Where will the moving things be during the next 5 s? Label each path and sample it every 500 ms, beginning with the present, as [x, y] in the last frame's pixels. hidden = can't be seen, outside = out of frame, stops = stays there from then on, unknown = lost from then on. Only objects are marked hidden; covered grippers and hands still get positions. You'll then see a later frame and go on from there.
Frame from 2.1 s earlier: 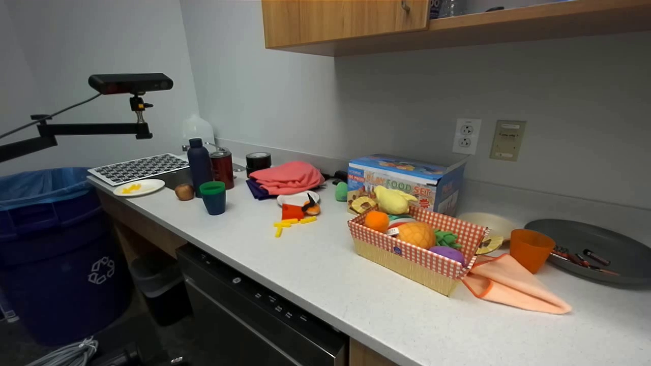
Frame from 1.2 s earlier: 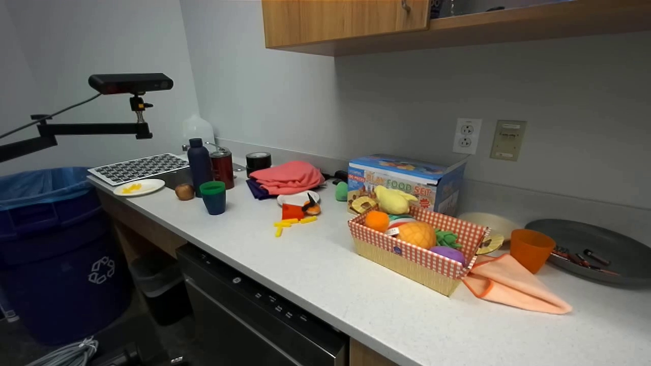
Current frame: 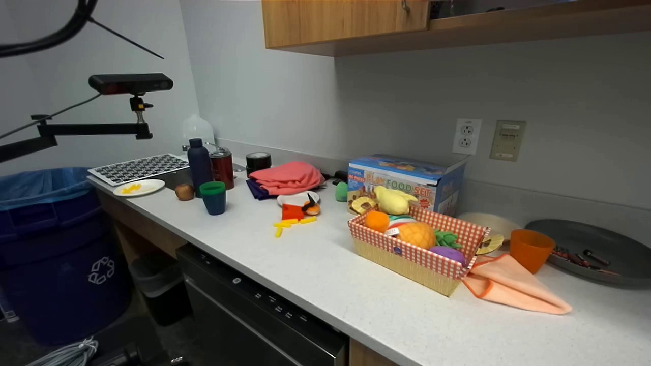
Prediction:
wooden cabinet door: hidden [476, 3] [478, 4] [478, 4] [478, 4] [478, 4] [484, 5] [507, 9] stops

